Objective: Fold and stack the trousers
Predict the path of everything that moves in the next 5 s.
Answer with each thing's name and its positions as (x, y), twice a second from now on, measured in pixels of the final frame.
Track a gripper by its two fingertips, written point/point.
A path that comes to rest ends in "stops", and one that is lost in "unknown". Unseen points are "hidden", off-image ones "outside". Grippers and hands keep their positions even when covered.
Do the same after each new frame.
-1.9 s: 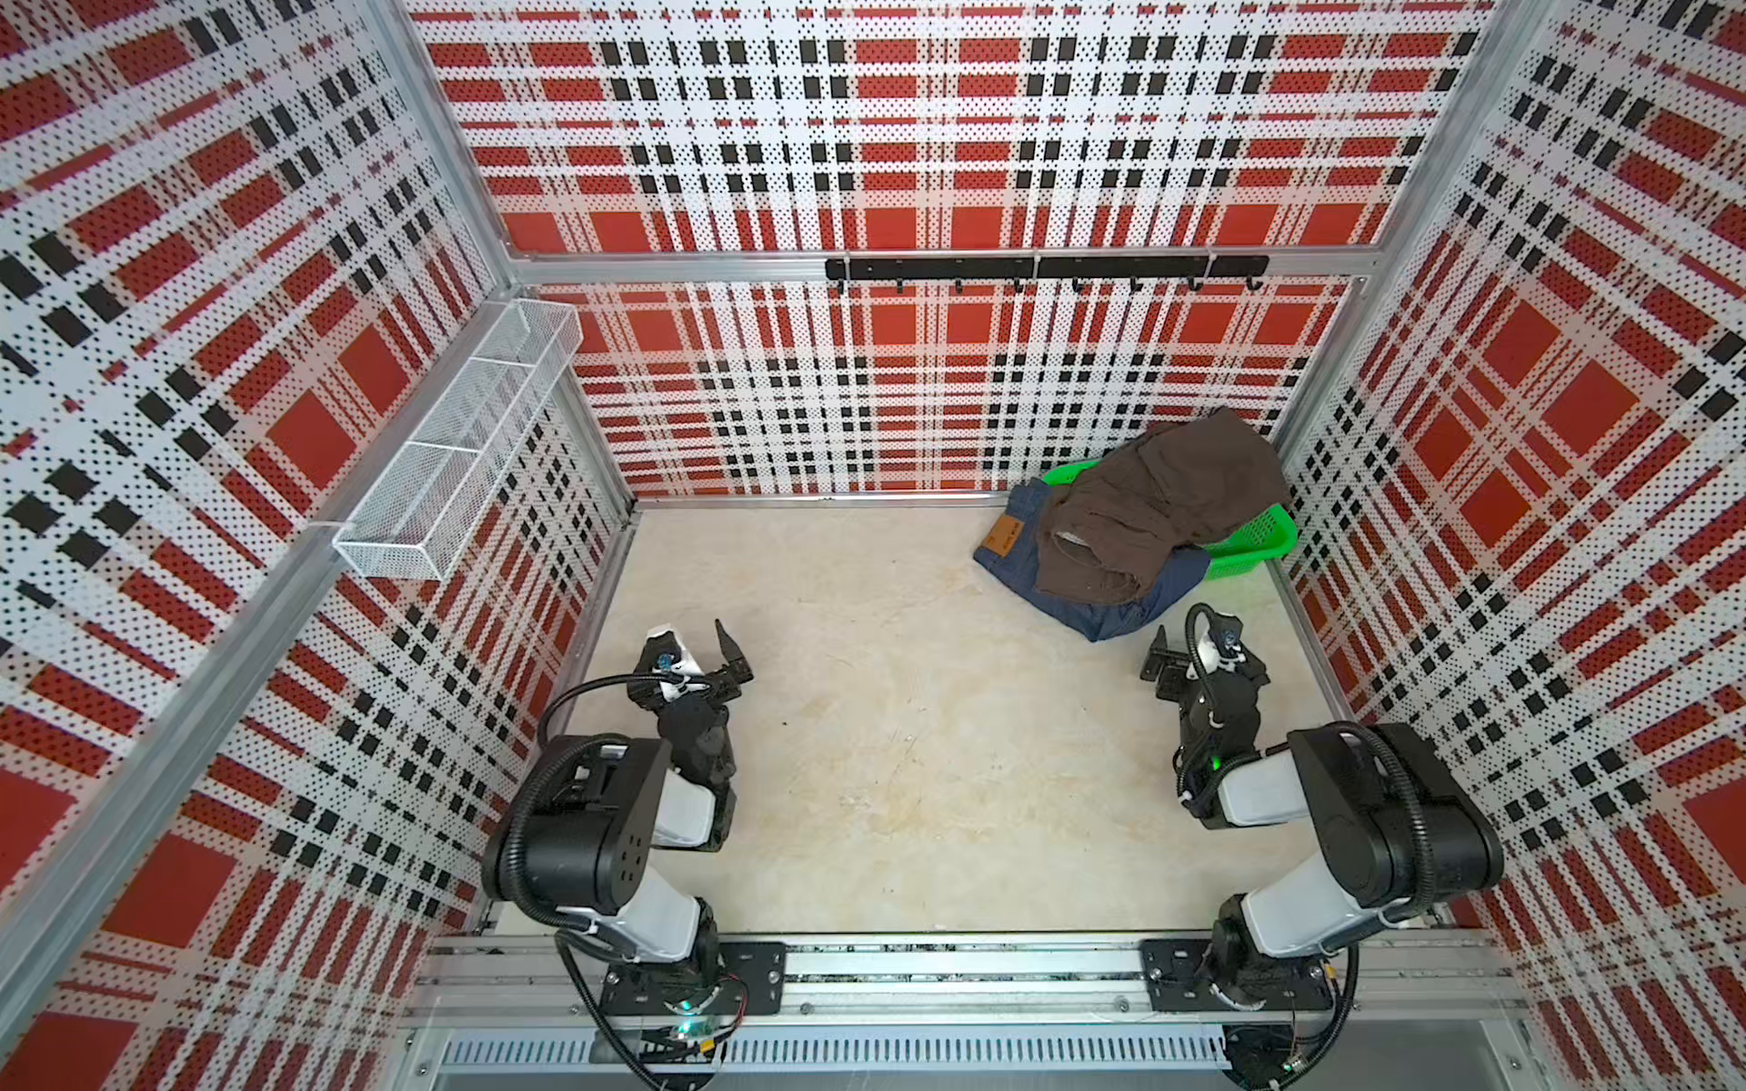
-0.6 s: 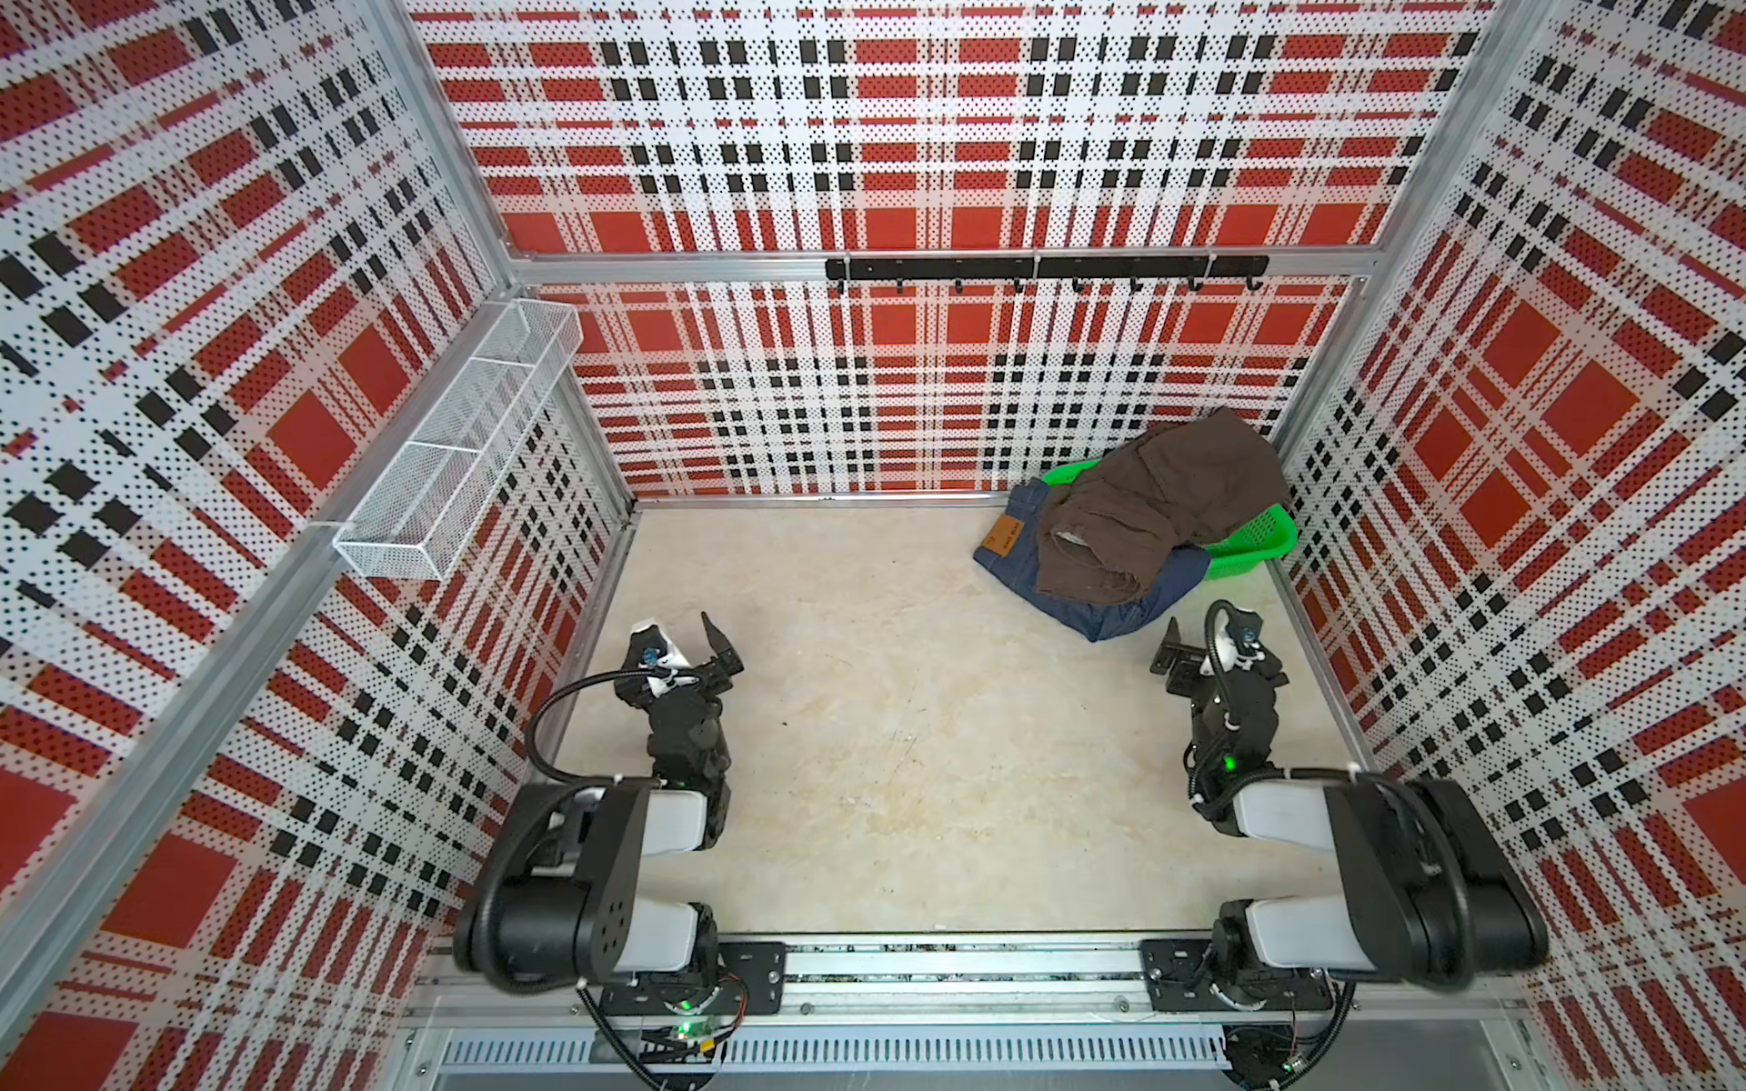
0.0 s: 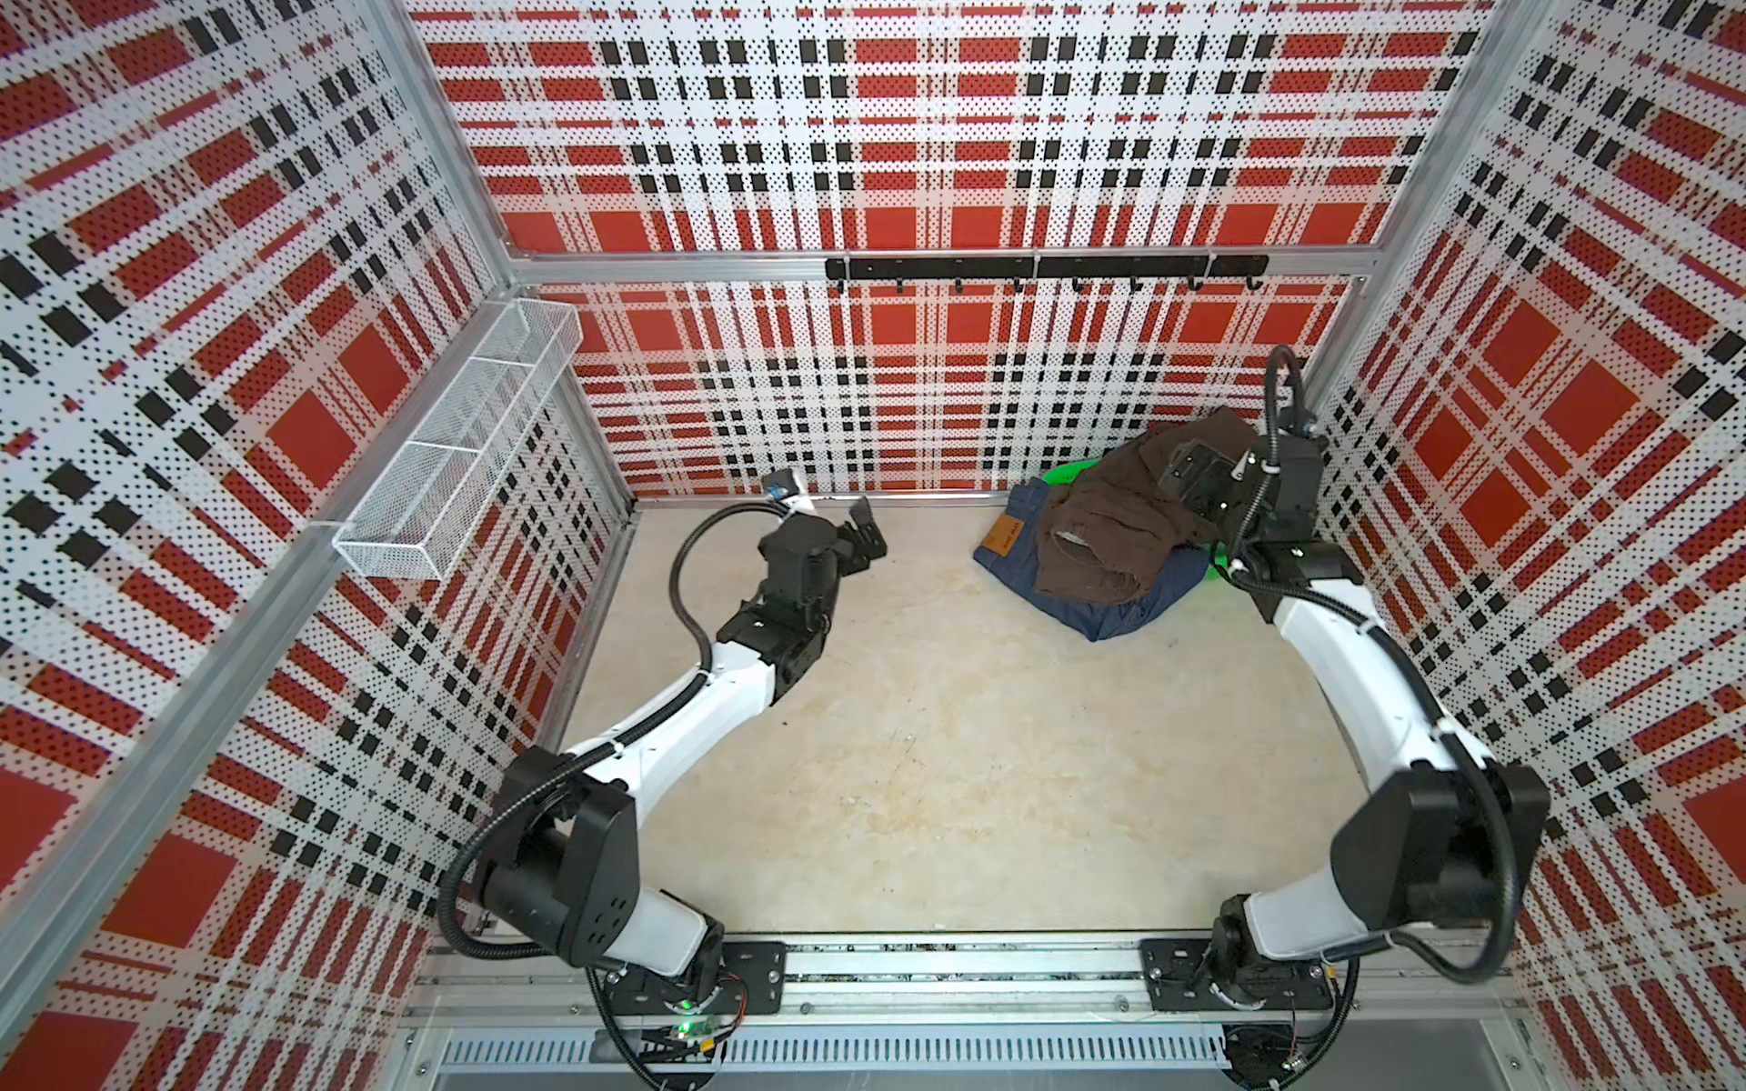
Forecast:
brown trousers: (1154, 502) (1154, 502) (1154, 502) (1176, 469) (1190, 483) (1190, 483) (1184, 483) (1182, 478) (1187, 413) (1192, 344) (1045, 349)
robot's left gripper: (799, 523)/(863, 502) (814, 585)/(879, 573) (812, 585)/(876, 574) (819, 576)/(884, 565) (846, 574)/(910, 567) (856, 576)/(919, 570) (867, 573)/(929, 568) (870, 568)/(932, 564) (863, 553)/(927, 547) (830, 555)/(897, 545) (784, 569)/(852, 552)
robot's right gripper: (1181, 451)/(1239, 485) (1126, 521)/(1175, 553) (1135, 529)/(1147, 537) (1214, 412)/(1215, 412) (1198, 473)/(1238, 503) (1207, 493)/(1249, 532) (1186, 482)/(1218, 521) (1181, 493)/(1192, 510) (1171, 430)/(1173, 434) (1207, 284)/(1210, 288) (1064, 219)/(1068, 220)

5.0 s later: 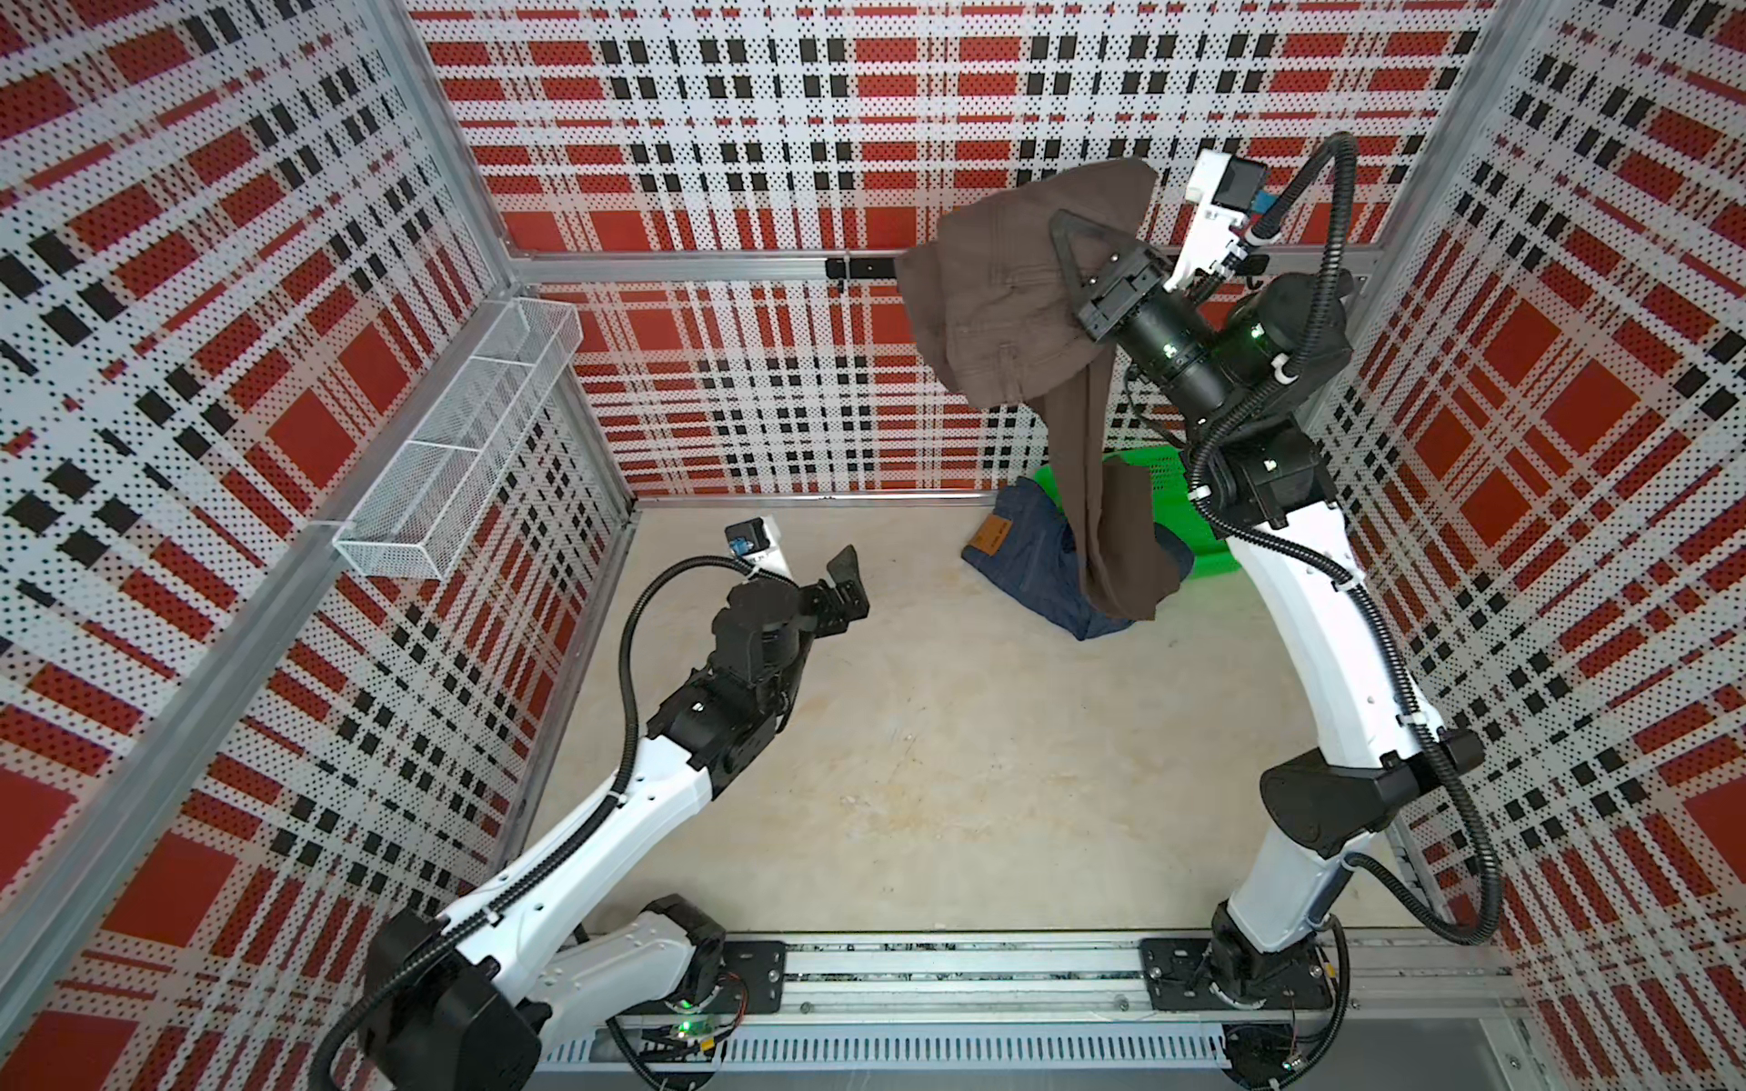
brown trousers: (1045, 349) (985, 368) (1002, 397) (1031, 524) (1034, 606) (1042, 603) (1042, 603) (1042, 603) (1007, 620) (992, 631) (990, 633)
robot's left gripper: (784, 569)/(852, 552) (756, 568)/(823, 545) (734, 559)/(799, 530) (738, 563)/(802, 534) (752, 570)/(818, 543) (761, 572)/(826, 547) (761, 572)/(826, 547) (760, 572)/(825, 547) (754, 572)/(820, 546) stops
robot's right gripper: (1064, 219)/(1068, 220) (975, 221)/(977, 222) (981, 173)/(983, 173) (1027, 424)/(1030, 427) (1057, 558)/(1104, 583) (1131, 558)/(1168, 591) (1142, 570)/(1160, 591) (1144, 566)/(1144, 566) (954, 582)/(954, 582) (1029, 589)/(1067, 608) (1094, 587)/(1122, 615)

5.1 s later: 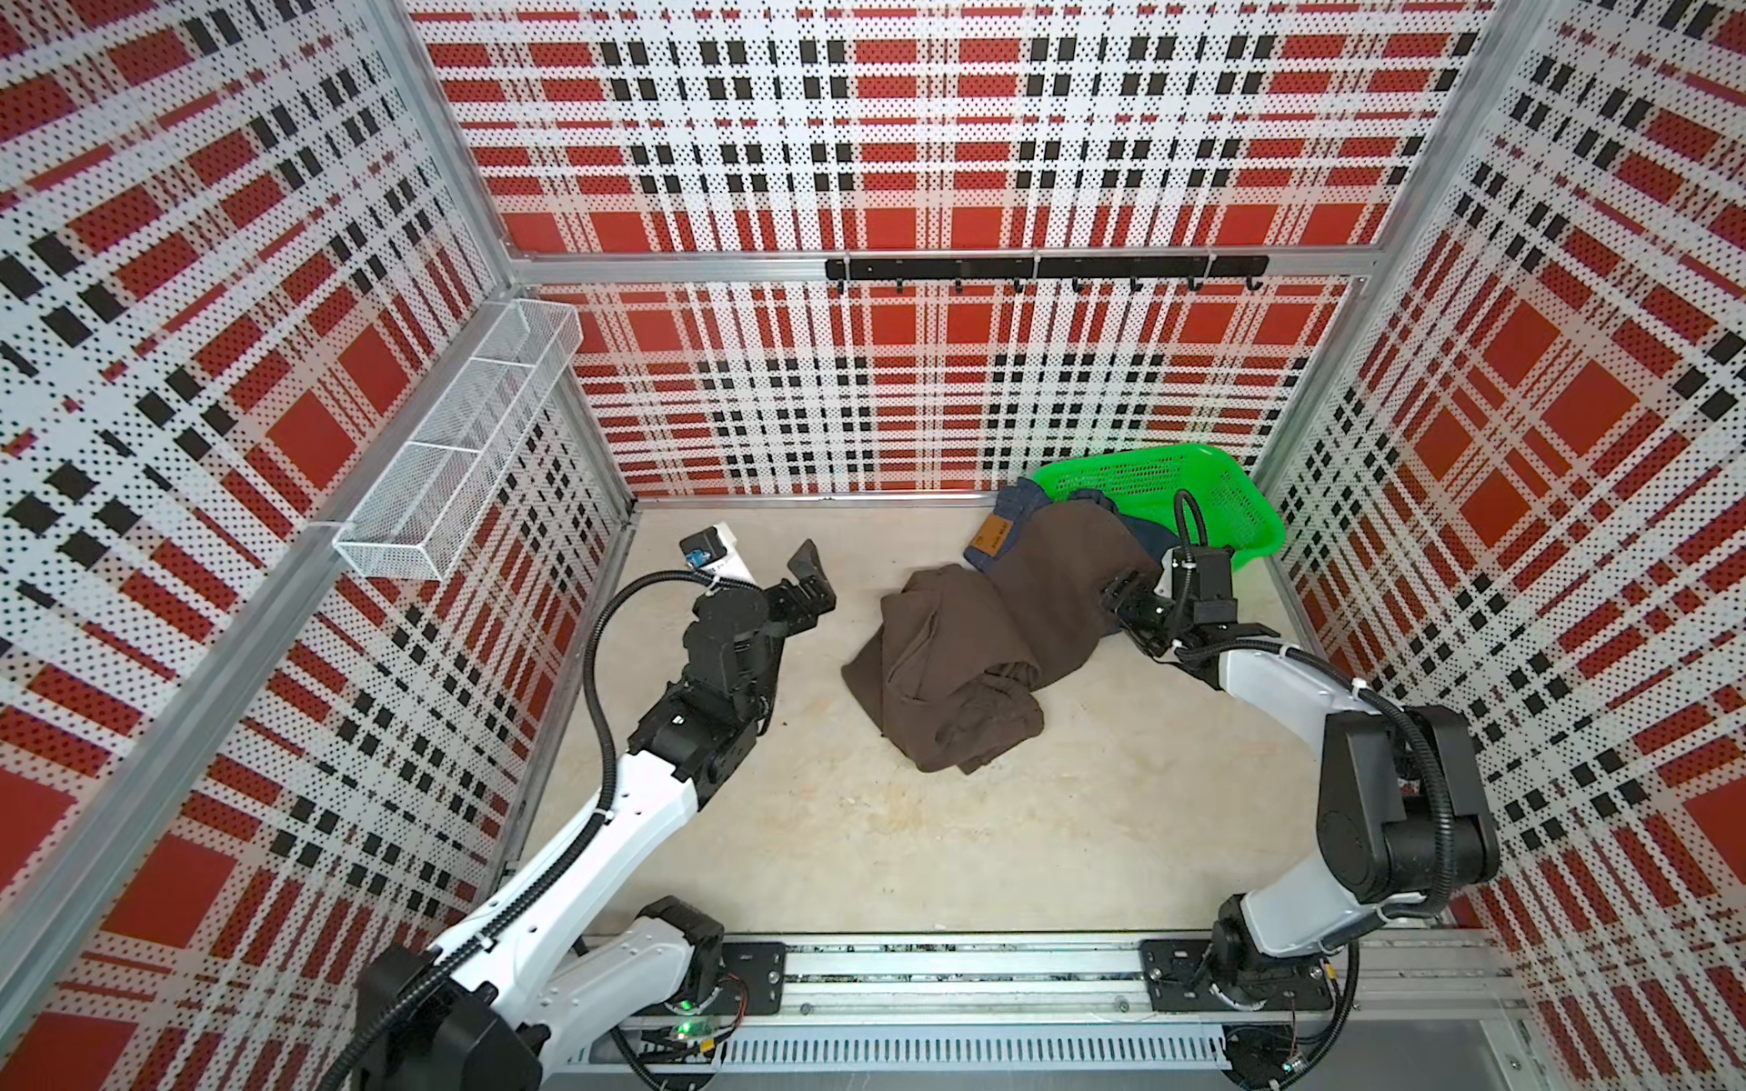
brown trousers: (990, 633) (989, 634) (976, 644) (949, 666) stops
robot's left gripper: (743, 571)/(809, 545) (745, 572)/(811, 546) (747, 574)/(813, 549) (764, 582)/(828, 560) (830, 591)/(897, 584) (856, 638)/(924, 640) (840, 686)/(907, 684) (851, 714)/(914, 713) (847, 718)/(905, 713) (855, 711)/(902, 705) (883, 701)/(920, 699)
robot's right gripper: (1092, 589)/(1117, 615) (1095, 598)/(1101, 604) (1033, 579)/(1033, 579) (960, 623)/(994, 632) (1003, 607)/(1050, 620) (1044, 670)/(1089, 689) (1041, 708)/(1083, 729) (1024, 704)/(1062, 726) (1006, 709)/(1043, 732) (1008, 715)/(1026, 728) (1026, 716)/(1028, 717)

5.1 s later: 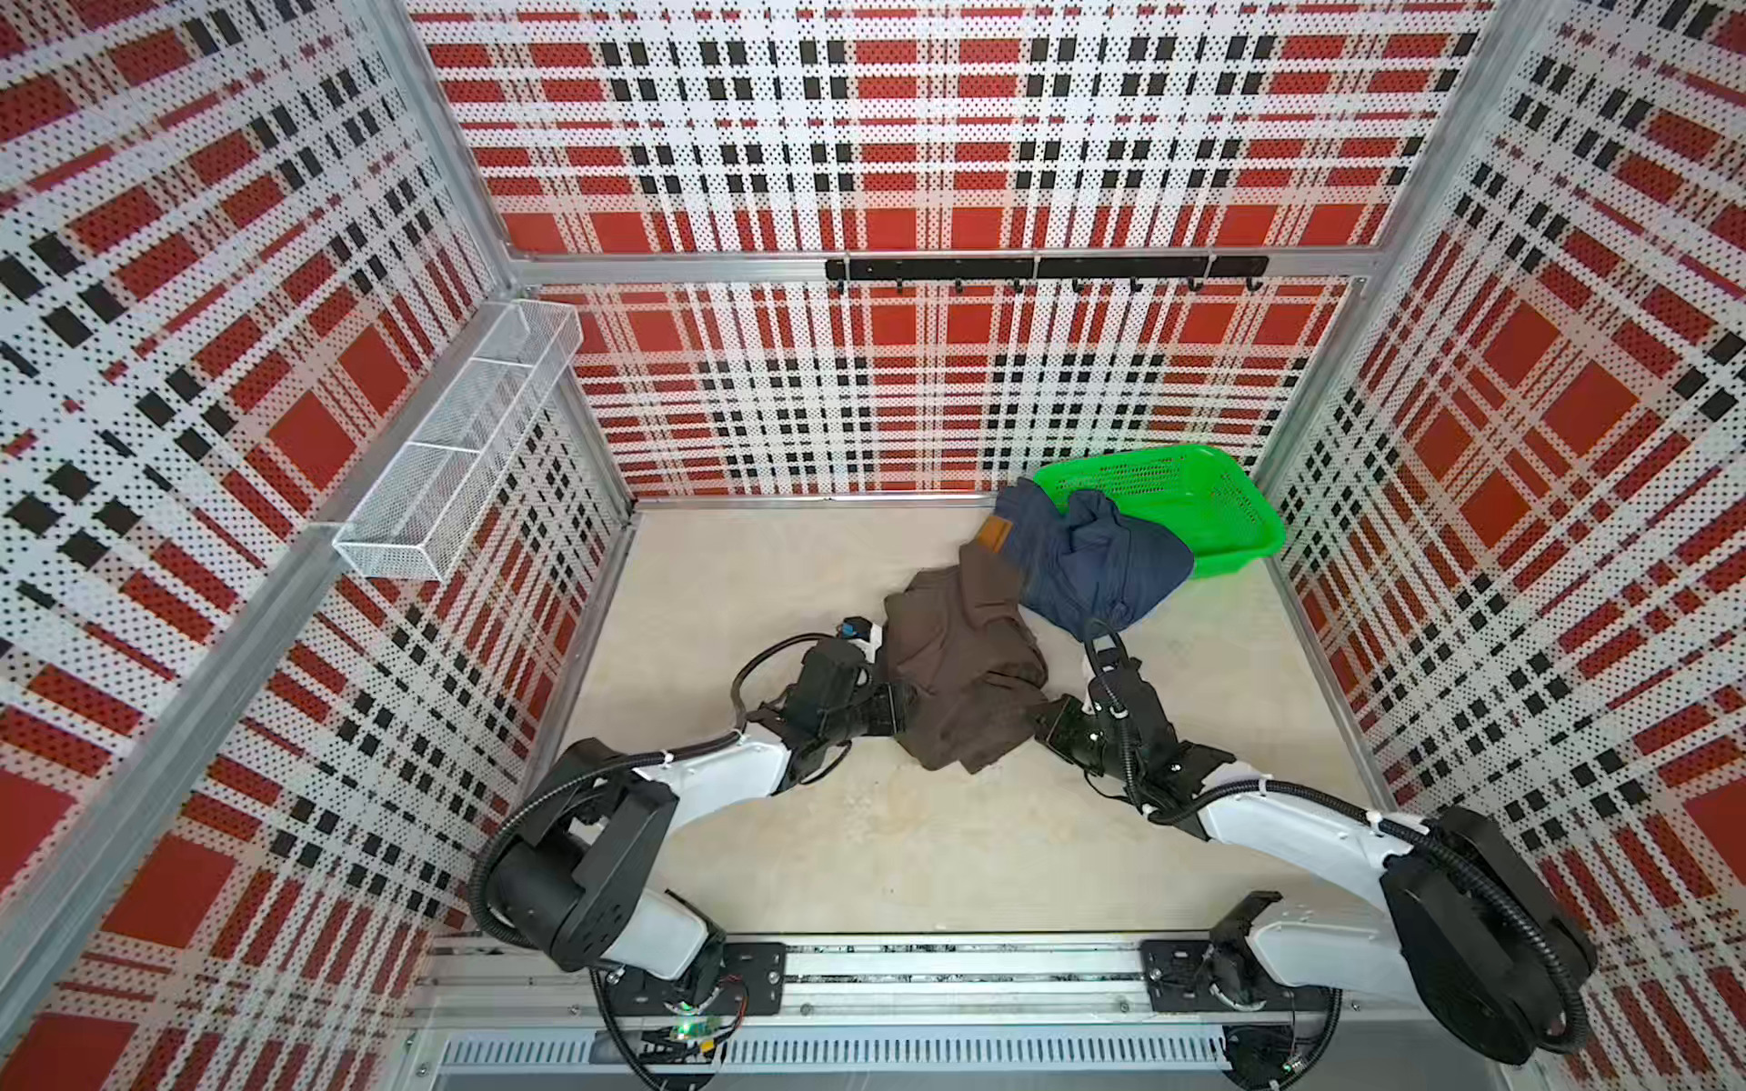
brown trousers: (960, 666) (944, 661) (931, 657) (949, 668) (1015, 712) (1007, 709) (976, 700) stops
robot's left gripper: (892, 697)/(920, 695) (894, 650)/(895, 650) (824, 599)/(826, 599) (809, 615)/(836, 611) (787, 651)/(836, 638) (862, 701)/(900, 695) (707, 591)/(709, 590) (674, 657)/(676, 656) stops
robot's right gripper: (1028, 716)/(1030, 717) (1052, 691)/(1053, 692) (1071, 635)/(1072, 636) (1126, 640)/(1128, 640) (1209, 674)/(1252, 701) (1166, 704)/(1216, 736) (1157, 694)/(1208, 729) (1197, 704)/(1244, 757) (1202, 762)/(1232, 813) (1208, 774)/(1224, 806) (1217, 775)/(1217, 776)

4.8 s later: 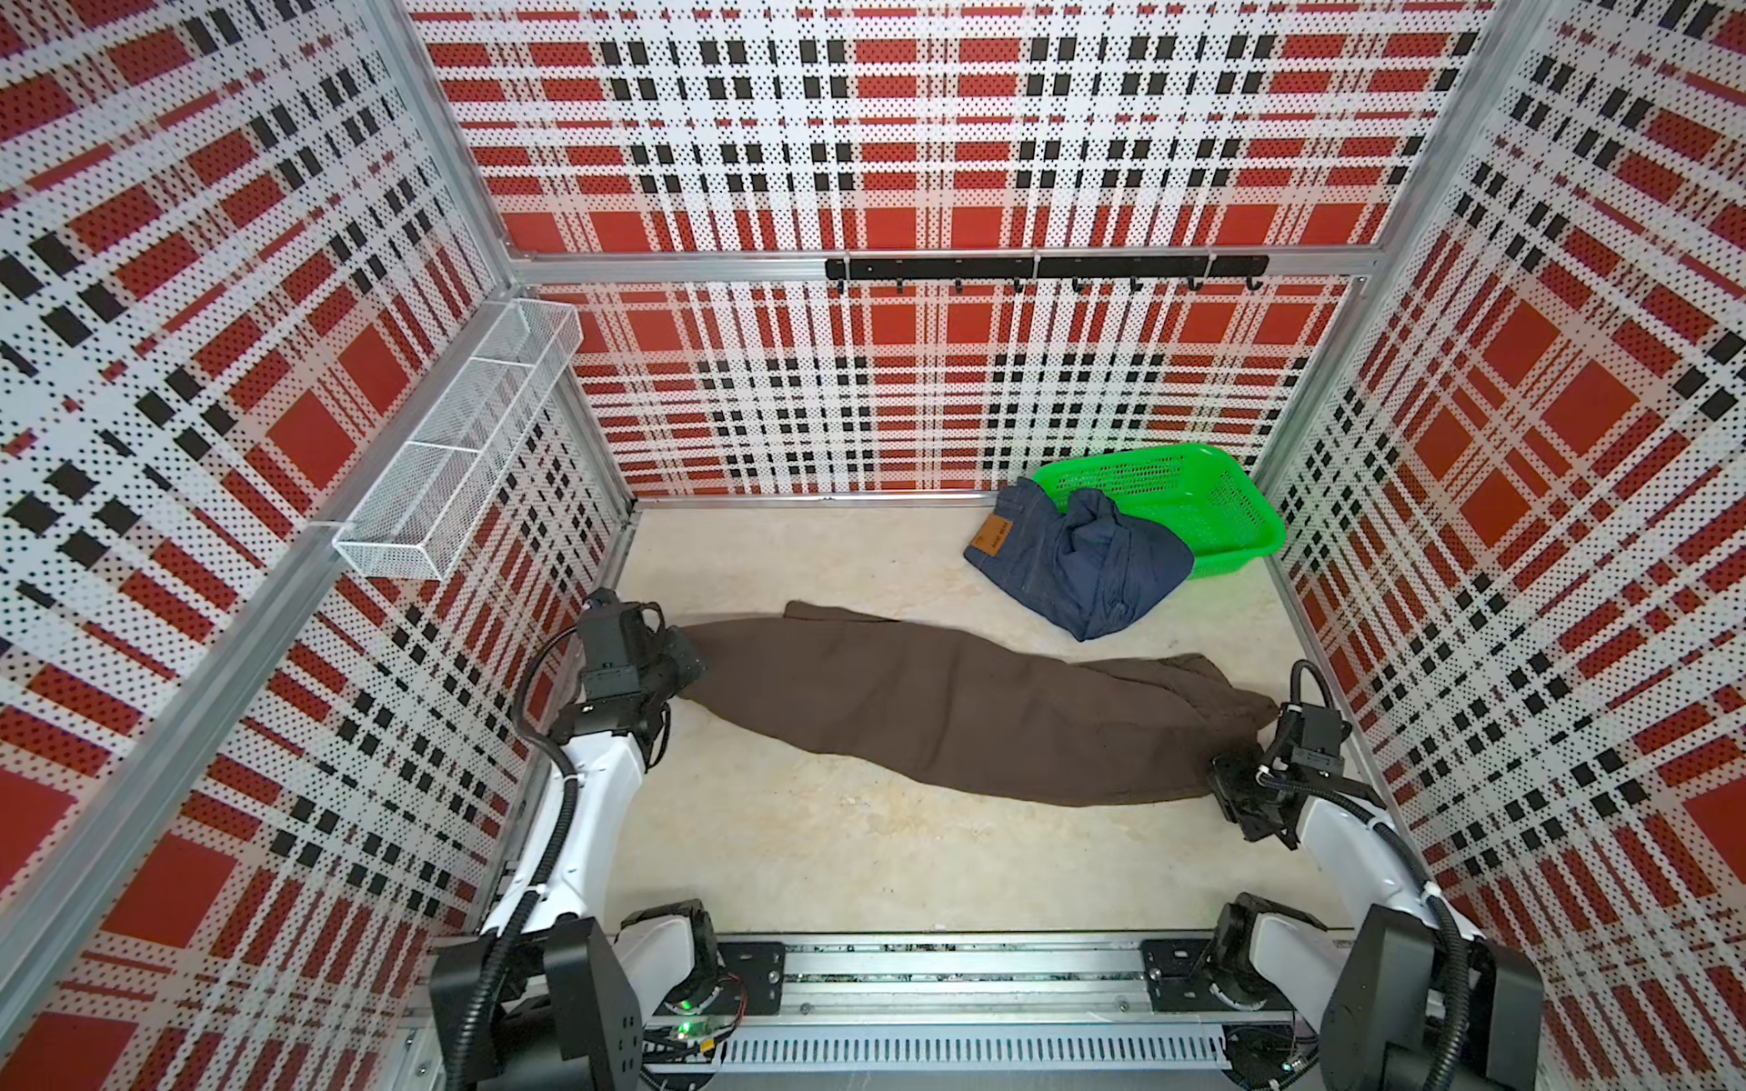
brown trousers: (979, 709) (952, 688) (968, 679) (974, 667) (1041, 724) (1065, 728) (1067, 719) (1068, 711) (1069, 704) stops
robot's left gripper: (677, 652)/(679, 651) (649, 625)/(652, 624) (522, 548)/(525, 546) (383, 486)/(386, 484) (626, 595)/(628, 594) (694, 592)/(696, 591) (648, 581)/(650, 580) (639, 574)/(641, 573) (691, 591)/(704, 582) (699, 525)/(701, 524) (668, 548)/(671, 547)
robot's right gripper: (1211, 779)/(1216, 789) (1266, 700)/(1266, 701) (1340, 616)/(1341, 617) (1495, 530)/(1495, 532) (1274, 657)/(1274, 659) (1266, 648)/(1266, 649) (1276, 630)/(1276, 631) (1293, 606)/(1293, 608) (1271, 625)/(1271, 626) (1272, 620)/(1272, 621) (1293, 602)/(1293, 604)

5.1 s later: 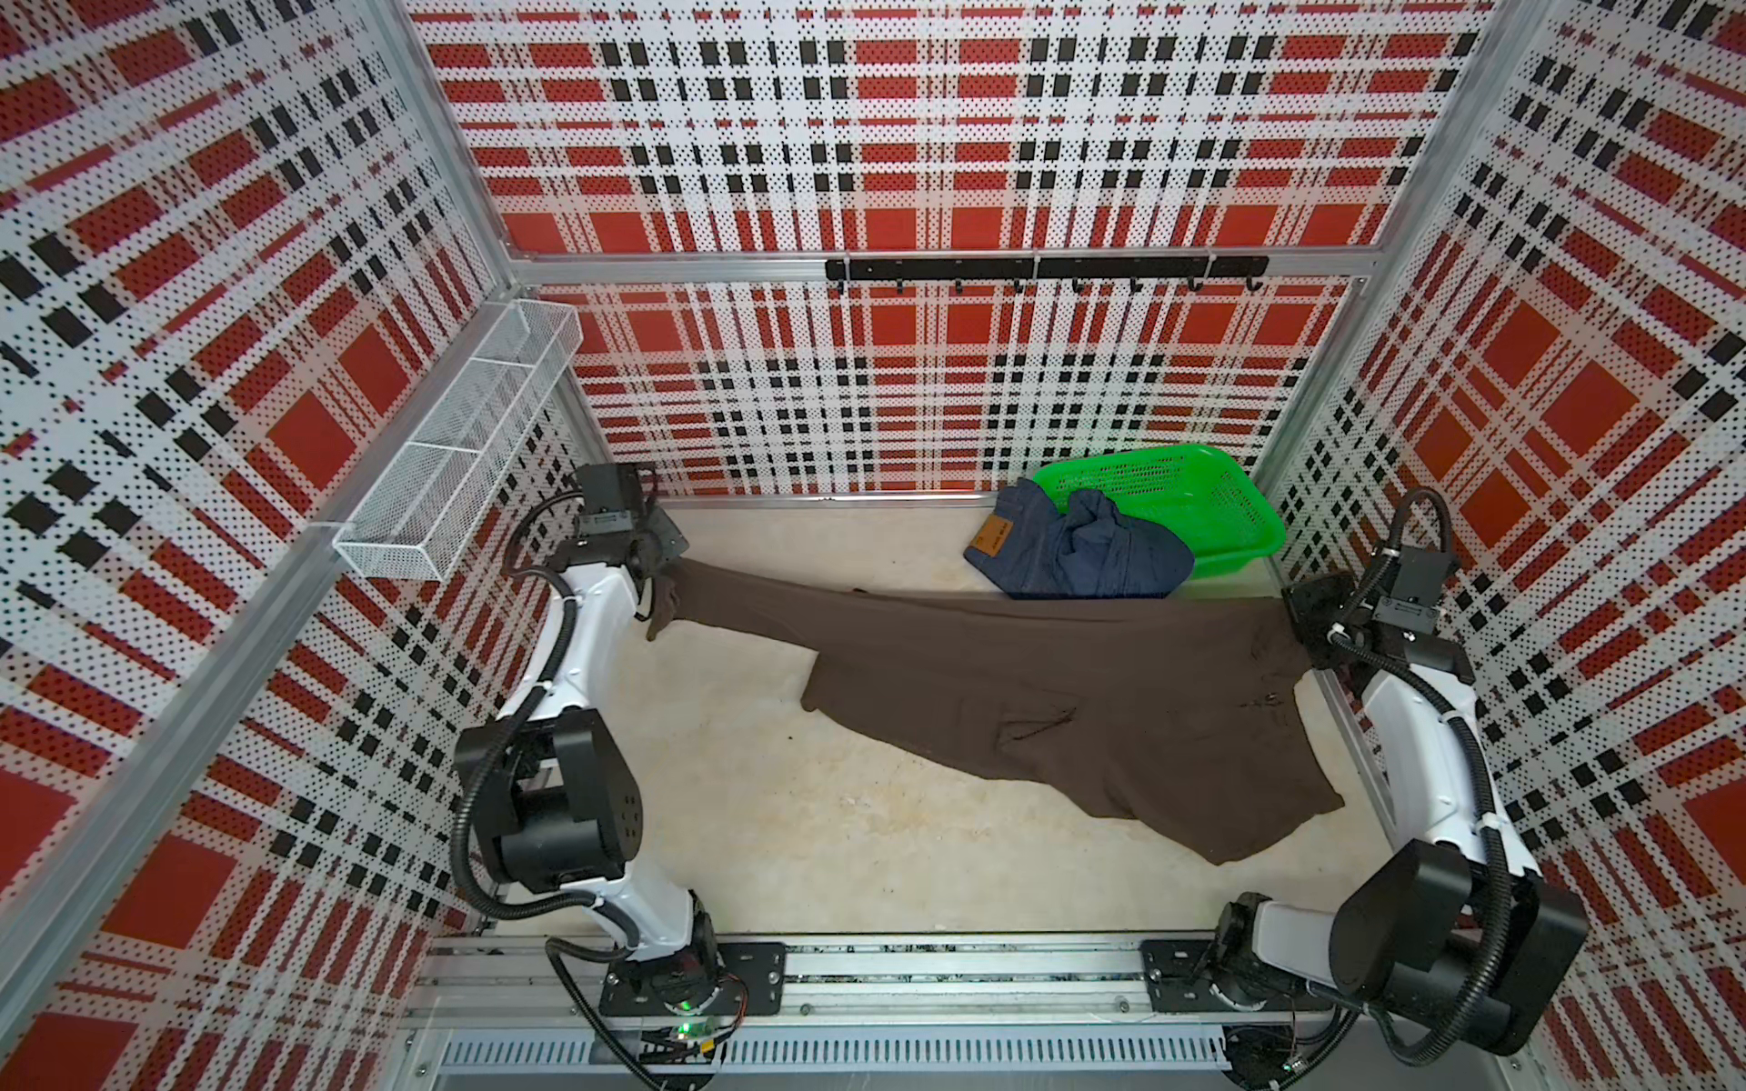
brown trousers: (1069, 696) (1075, 649) (1075, 655) (1075, 655) (1075, 655) (1075, 655) (1049, 649) (1030, 651) (1026, 655) (1026, 655) (1015, 631)
robot's left gripper: (649, 545)/(652, 543) (708, 511)/(711, 510) (718, 515)/(729, 509) (684, 514)/(725, 490) (775, 658)/(828, 641) (815, 686)/(850, 676) (706, 616)/(708, 615) (682, 644)/(684, 642) (675, 642)/(677, 640) (668, 636)/(670, 635) (673, 602)/(674, 601)
robot's right gripper: (1296, 600)/(1296, 601) (1279, 556)/(1279, 557) (1262, 555)/(1262, 557) (1259, 527)/(1271, 566) (1223, 609)/(1248, 651) (1194, 694)/(1221, 736) (1188, 711)/(1214, 752) (1192, 711)/(1221, 758) (1200, 735)/(1229, 786) (1191, 755)/(1210, 791) (1214, 710)/(1214, 711)

